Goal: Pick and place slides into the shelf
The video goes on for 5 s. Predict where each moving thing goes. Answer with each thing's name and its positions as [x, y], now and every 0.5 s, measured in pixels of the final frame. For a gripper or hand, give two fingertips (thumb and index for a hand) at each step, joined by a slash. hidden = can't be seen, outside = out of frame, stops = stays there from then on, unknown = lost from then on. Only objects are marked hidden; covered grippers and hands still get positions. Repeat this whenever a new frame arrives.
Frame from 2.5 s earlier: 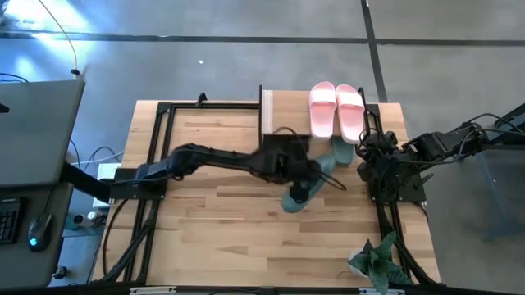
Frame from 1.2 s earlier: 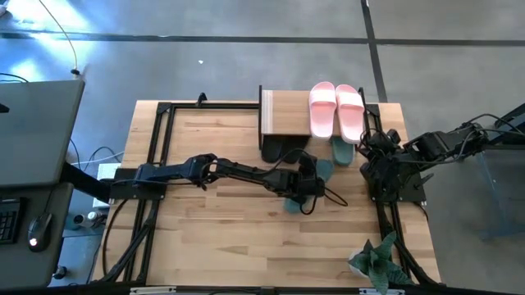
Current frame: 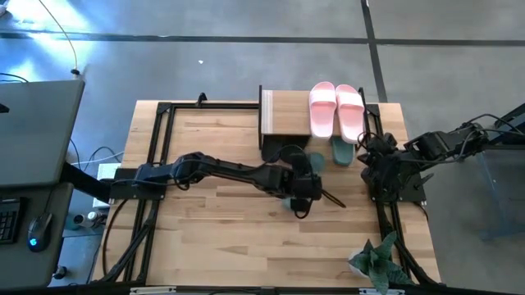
teal slide sandal: [303, 180] [304, 181] [304, 181] [304, 181] [304, 181] [306, 176] [314, 164] [318, 152] [320, 144] [321, 137] [322, 134]
robot's left gripper: [310, 173]/[310, 184] [291, 175]/[291, 184] [273, 183]/[273, 189] [288, 227]/[287, 229] [265, 210]/[265, 211] [257, 205]/[257, 205] stops
robot's right gripper: [357, 158]/[357, 158] [333, 182]/[333, 182] [307, 199]/[307, 199] [296, 203]/[296, 203] [290, 215]/[290, 215] [291, 209]/[291, 209] [306, 197]/[306, 197] [314, 190]/[314, 190] [319, 182]/[319, 182] [321, 177]/[321, 177] [319, 165]/[319, 165]

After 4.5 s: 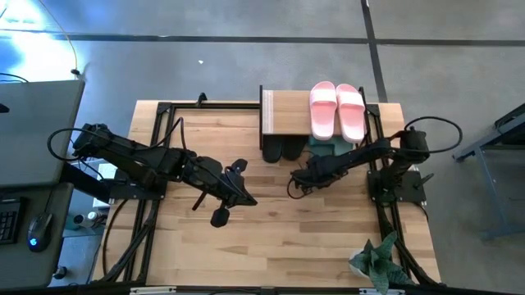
robot's right gripper: [321, 177]/[321, 177] [319, 165]/[319, 165] [323, 163]/[323, 163] [326, 161]/[326, 161] [324, 164]/[324, 164] [329, 169]/[329, 169] [342, 172]/[342, 172] [343, 179]/[343, 179] [343, 170]/[343, 170] [343, 166]/[343, 166] [348, 165]/[348, 165]

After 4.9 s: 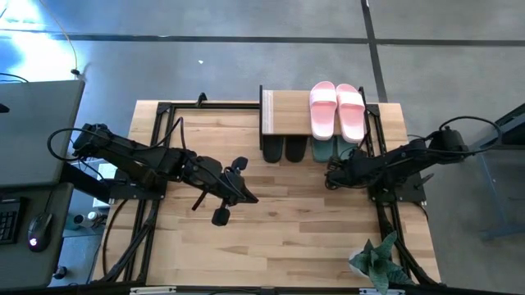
robot's left gripper: [258, 202]/[258, 203] [258, 202]/[258, 203] [258, 202]/[258, 203] [258, 202]/[258, 203] [258, 202]/[258, 203] [263, 201]/[263, 201] [269, 179]/[269, 179] [214, 122]/[214, 122] [184, 117]/[184, 118] [167, 125]/[167, 126] [157, 130]/[157, 130]
robot's right gripper: [346, 164]/[346, 164] [348, 163]/[348, 163] [344, 167]/[344, 167] [336, 178]/[336, 178] [310, 193]/[310, 193] [332, 186]/[332, 186] [318, 176]/[318, 176] [362, 115]/[362, 115] [393, 121]/[393, 121] [406, 122]/[406, 122] [375, 137]/[375, 137]

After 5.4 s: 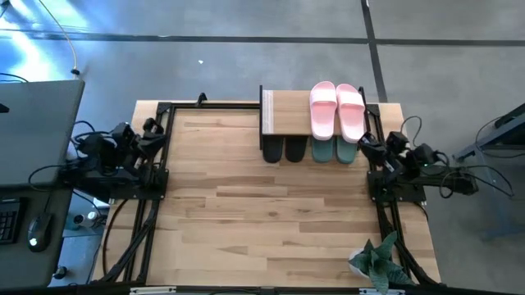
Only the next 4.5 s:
human hand: outside outside outside outside outside outside [16, 259]/[30, 252] [22, 246]/[33, 235] [26, 235]/[35, 221] [26, 236]/[34, 221]
robot's left gripper: [169, 137]/[169, 137] [192, 150]/[191, 150] [206, 160]/[206, 160] stops
robot's right gripper: [360, 144]/[360, 144] [348, 150]/[348, 150] [332, 164]/[332, 164] stops

